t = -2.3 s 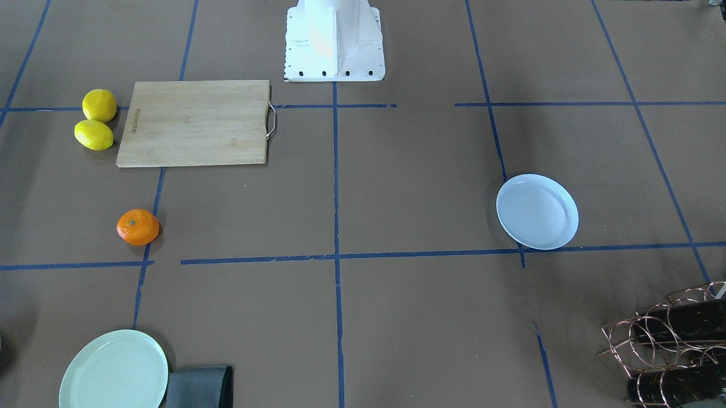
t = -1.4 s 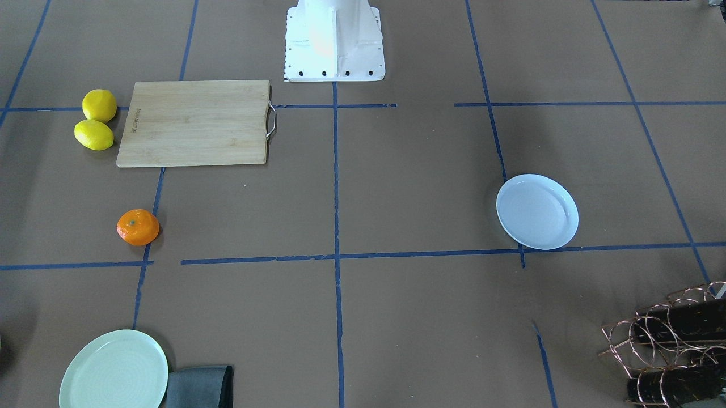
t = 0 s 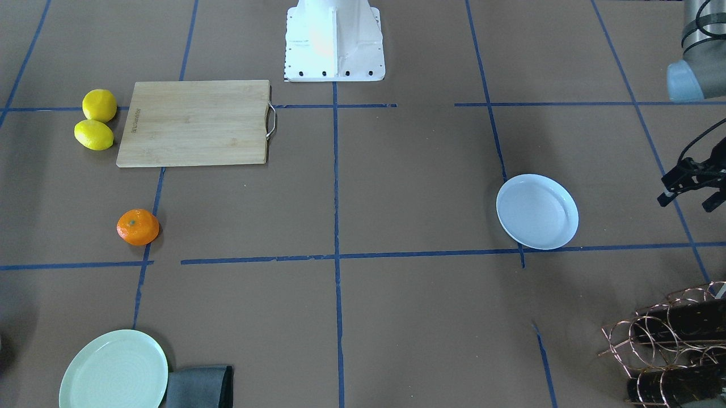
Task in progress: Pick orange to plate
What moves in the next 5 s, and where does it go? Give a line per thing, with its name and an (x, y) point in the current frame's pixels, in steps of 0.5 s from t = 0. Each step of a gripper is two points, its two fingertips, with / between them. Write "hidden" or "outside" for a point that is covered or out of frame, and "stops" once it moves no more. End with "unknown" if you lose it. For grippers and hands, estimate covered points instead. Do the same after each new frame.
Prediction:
pale blue plate: (537, 212) (537, 212) (537, 212) (538, 212) (539, 212) (537, 212) (516, 215) (495, 218) (462, 219) (401, 215) (339, 212)
robot's left gripper: (706, 210)/(664, 204) (641, 211)/(604, 210) (608, 207)/(572, 206) (592, 206)/(557, 204) (585, 208)/(553, 206) (572, 210)/(561, 209) (564, 206)/(562, 205) (559, 206)/(558, 205) (491, 214)/(490, 214) (395, 206)/(394, 206) (376, 204)/(375, 204)

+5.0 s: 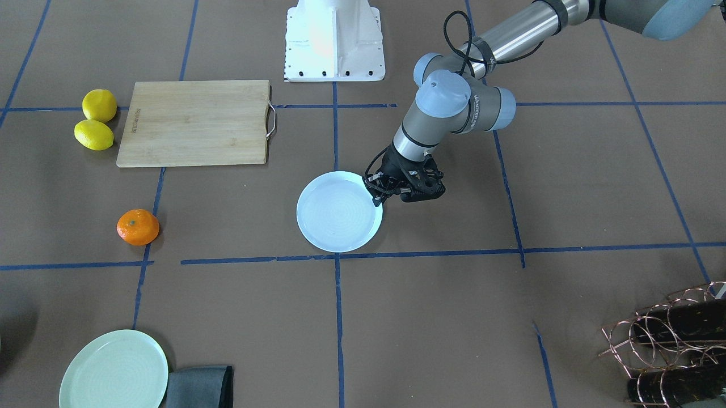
orange: (137, 227) (137, 227) (137, 227) (137, 227) (137, 227) (137, 227) (137, 227) (137, 227) (146, 225) (183, 213) (232, 196)
robot's left gripper: (376, 204)/(375, 204) (374, 203)/(372, 203) (406, 205)/(375, 207) (457, 202)/(419, 202) (483, 201)/(443, 201) (490, 203)/(449, 203) (491, 203)/(450, 203) (492, 204)/(451, 204) (512, 211)/(469, 209) (577, 212)/(530, 204) (638, 205)/(587, 197)
robot's right gripper: outside (14, 178)/outside (74, 192)/(24, 193) (126, 207)/(76, 210) (145, 218)/(99, 222) (156, 219)/(111, 222) (161, 224)/(117, 227) (159, 228)/(115, 231) (161, 228)/(126, 231) (192, 218)/(155, 224) (246, 198)/(211, 204)

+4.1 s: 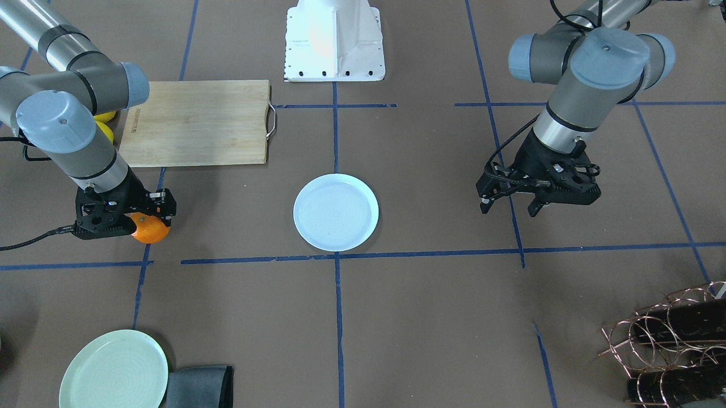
orange: (149, 224) (197, 208) (246, 192) (280, 193) (308, 201) (336, 210) stops
robot's left gripper: (528, 214)/(484, 210) (603, 208)/(555, 199) (645, 203)/(594, 197) (676, 202)/(625, 199) (698, 199)/(648, 199) (718, 194)/(667, 197) outside/(689, 186) outside outside outside outside
robot's right gripper: (168, 225)/(132, 229) (206, 215)/(170, 220) (263, 192)/(229, 198) (312, 193)/(280, 200) (348, 208)/(316, 214) (354, 209)/(321, 214) (343, 204)/(301, 211) (255, 195)/(206, 204) (126, 201)/(70, 214) (9, 205)/outside outside

